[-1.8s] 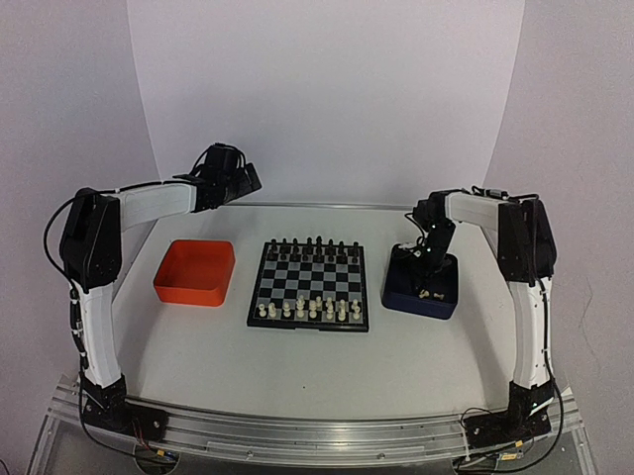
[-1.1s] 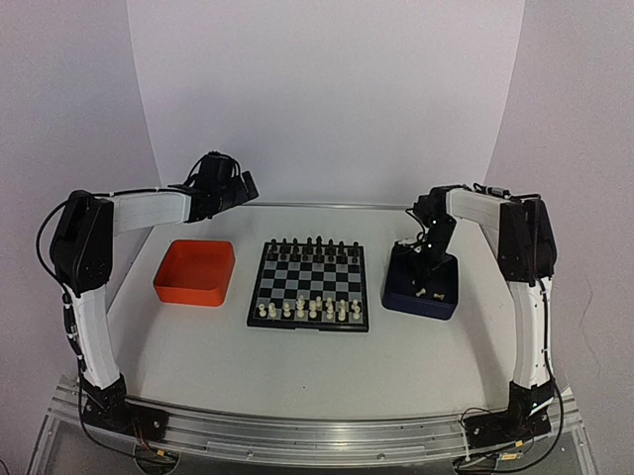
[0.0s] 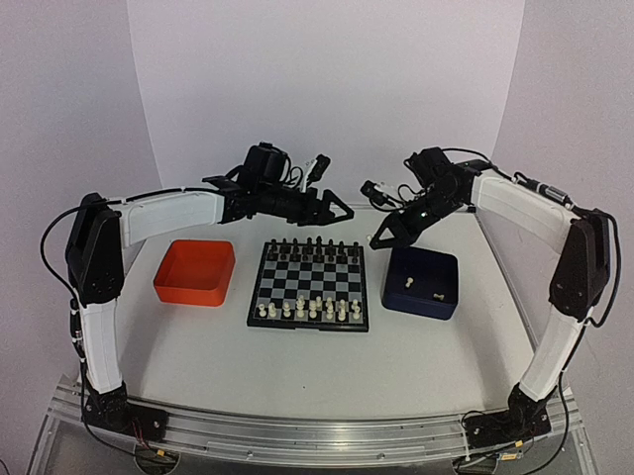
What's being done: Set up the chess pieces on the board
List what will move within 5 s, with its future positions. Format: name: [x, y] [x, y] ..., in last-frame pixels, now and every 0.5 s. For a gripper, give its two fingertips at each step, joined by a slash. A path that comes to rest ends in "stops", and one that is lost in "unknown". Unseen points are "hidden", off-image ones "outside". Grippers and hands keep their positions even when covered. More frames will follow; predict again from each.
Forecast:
white pawn: [371, 239] [350, 238] [348, 237] [340, 239] [287, 269] [285, 284] [288, 290] [290, 297] [290, 301] stops
left gripper: [354, 214]/[332, 201] [350, 227]/[332, 216] [350, 234]/[346, 233] [341, 236]/[338, 235] [289, 265]/[285, 264] [287, 281]/[282, 280] [291, 287]/[286, 286] [292, 293]/[287, 292] [292, 298]/[287, 297] stops
right gripper: [371, 245]/[373, 240] [350, 243]/[353, 238] [347, 241]/[350, 237] [343, 249]/[355, 233] [371, 265]/[385, 252] [399, 271]/[399, 249] [406, 269]/[403, 245] [410, 274]/[406, 249] stops

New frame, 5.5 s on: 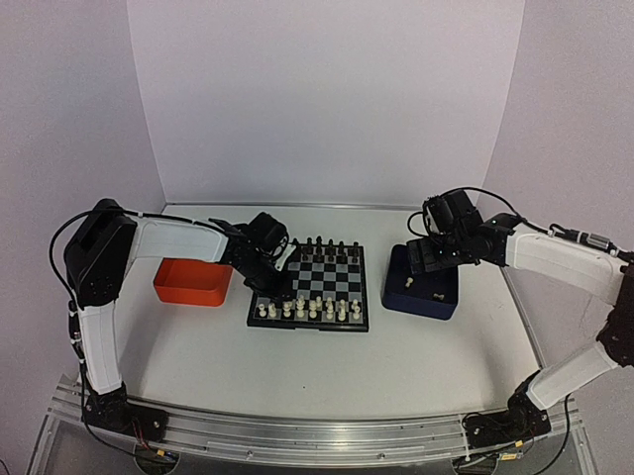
white pawn: [409, 282] [409, 282] [409, 282] [409, 282] [409, 283] [407, 284] [410, 275] [416, 223] [376, 228] [367, 230] [360, 232]
left gripper: [293, 299]/[283, 296] [318, 249]/[298, 244] [299, 200]/[284, 197] [283, 183]/[268, 180] [282, 181]/[266, 179] [284, 183]/[268, 180] [286, 185]/[270, 182] [305, 192]/[289, 188] [355, 227]/[339, 218] [357, 234]/[346, 227] [358, 238]/[353, 233]
right gripper: [413, 274]/[409, 249] [414, 272]/[410, 248] [411, 264]/[421, 256] [403, 266]/[424, 274] [402, 272]/[421, 281] [404, 273]/[420, 280] [407, 268]/[416, 273] [415, 219]/[419, 222] [376, 223]/[379, 227] [365, 225]/[369, 230] [356, 227]/[362, 233]

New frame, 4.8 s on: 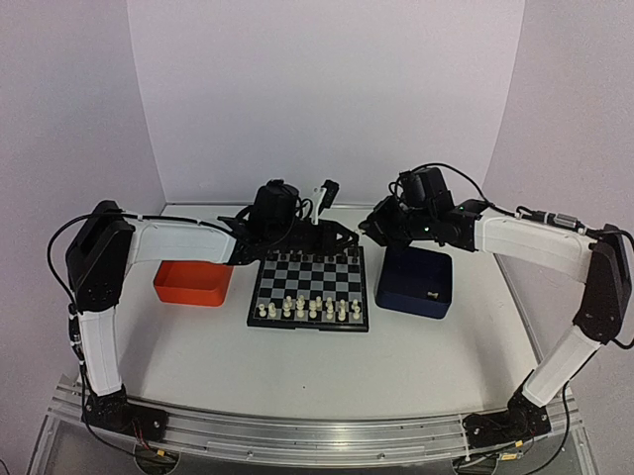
white pawn: [362, 232] [358, 234] [352, 238] [302, 252] [276, 270] [274, 287] [274, 293] [273, 300] stops
left gripper: [359, 238]/[351, 233] [358, 237]/[354, 233] [352, 240]/[350, 237] [303, 252]/[299, 251] [278, 269]/[273, 268] [276, 286]/[270, 286] [276, 292]/[270, 292] [276, 298]/[270, 298] [277, 300]/[271, 300] [280, 301]/[269, 300] [289, 285]/[271, 283]
right gripper: [359, 227]/[364, 232] [354, 229]/[360, 235] [348, 223]/[364, 245] [383, 241]/[393, 239] [405, 255]/[413, 240] [410, 262]/[421, 248] [411, 266]/[424, 252] [412, 270]/[425, 256] stops

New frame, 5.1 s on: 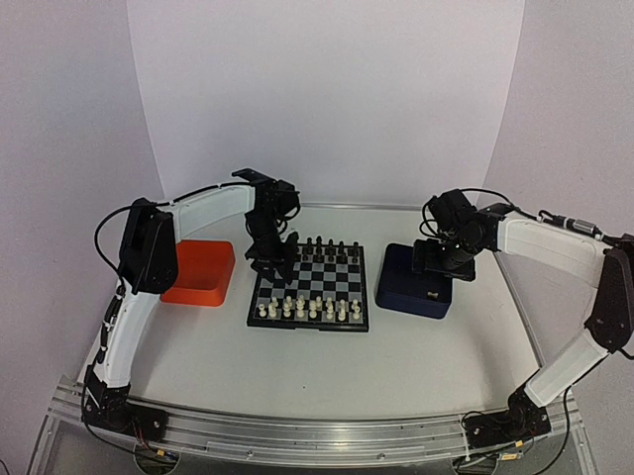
left gripper: [290, 282]/[271, 280] [293, 232]/[254, 227] [280, 182]/[262, 180] [278, 190]/[260, 186] [282, 189]/[265, 186] [283, 190]/[265, 187] [283, 191]/[266, 187] [283, 193]/[265, 189] [281, 196]/[263, 192] [274, 191]/[257, 187] [272, 181]/[255, 179]
right gripper: [413, 272]/[427, 258] [414, 270]/[429, 259] [411, 276]/[434, 277] [406, 282]/[432, 284] [409, 291]/[433, 292] [414, 291]/[434, 294] [420, 291]/[435, 296] [424, 293]/[434, 297] [428, 293]/[434, 296] [429, 266]/[434, 268] [421, 270]/[429, 275]

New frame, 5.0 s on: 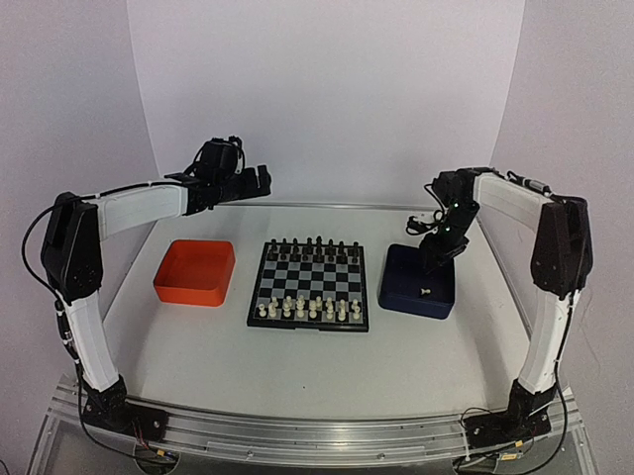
white pawn: [425, 291] [426, 293] [424, 288] [422, 287] [422, 276] [420, 252] [401, 203] [380, 202] [360, 202] stops
left gripper: [271, 181]/[255, 179] [275, 185]/[258, 182] [278, 190]/[261, 187] [279, 193]/[263, 190] [278, 193]/[261, 190] [274, 192]/[257, 189] [297, 185]/[282, 182] [329, 198]/[316, 194] [361, 211]/[351, 206] [361, 208]/[354, 204] [361, 206]/[357, 203]
right gripper: [421, 269]/[429, 274] [421, 285]/[431, 290] [419, 287]/[430, 292] [419, 287]/[426, 290] [419, 276]/[425, 278] [417, 249]/[423, 251] [400, 197]/[403, 202] [380, 196]/[383, 202] [360, 196]/[363, 203] stops

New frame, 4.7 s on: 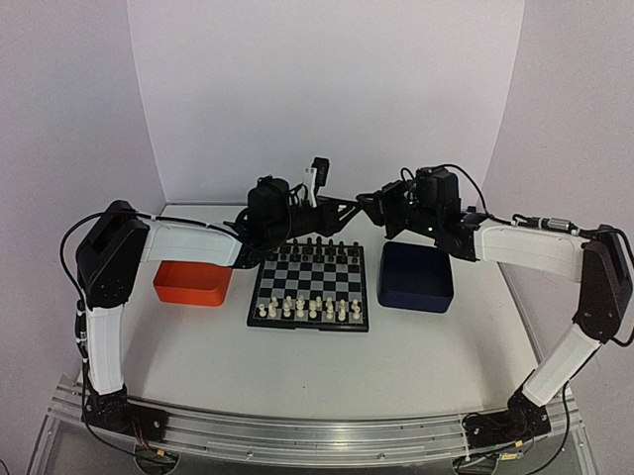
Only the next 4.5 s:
white pawn: [359, 203] [359, 204] hidden hidden [258, 291] [260, 293] [262, 296] [265, 298] stops
left gripper: [362, 207]/[356, 203] [361, 206]/[358, 203] [316, 212]/[313, 210] [269, 242]/[265, 241] [262, 281]/[256, 282] [263, 291]/[257, 292] [265, 294]/[259, 294] [267, 296]/[262, 296] stops
right gripper: [357, 197]/[361, 204] [356, 198]/[361, 206] [383, 210]/[391, 224] [412, 247]/[418, 232] [426, 266]/[430, 247] [431, 272]/[435, 252] [433, 274]/[437, 254] [435, 276]/[439, 256] [437, 278]/[441, 258] [438, 280]/[443, 260]

